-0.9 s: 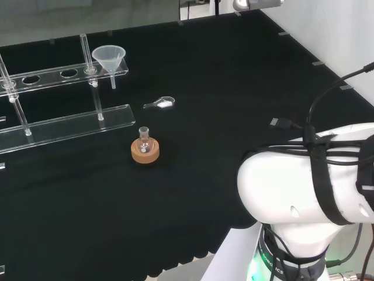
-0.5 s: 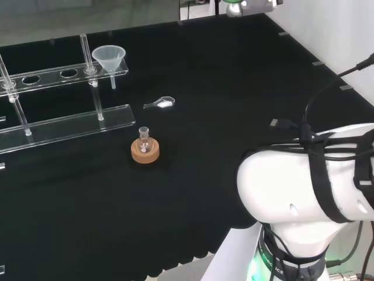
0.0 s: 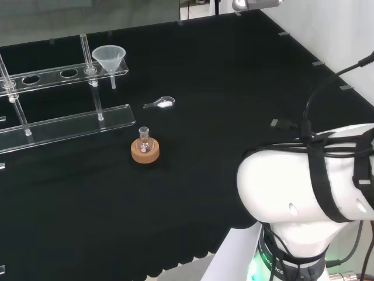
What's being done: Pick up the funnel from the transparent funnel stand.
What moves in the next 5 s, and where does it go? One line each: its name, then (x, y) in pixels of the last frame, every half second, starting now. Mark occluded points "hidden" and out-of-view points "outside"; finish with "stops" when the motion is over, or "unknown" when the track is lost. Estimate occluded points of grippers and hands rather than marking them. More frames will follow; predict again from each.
robot's hand: outside outside outside outside (106, 6) (101, 24) (102, 39) (103, 44) (104, 49) (103, 52) (102, 47)

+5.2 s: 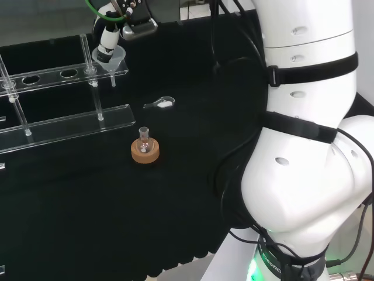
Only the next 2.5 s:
robot's hand: (102, 47) (104, 52) (102, 50) (100, 54) (102, 56) (111, 56)

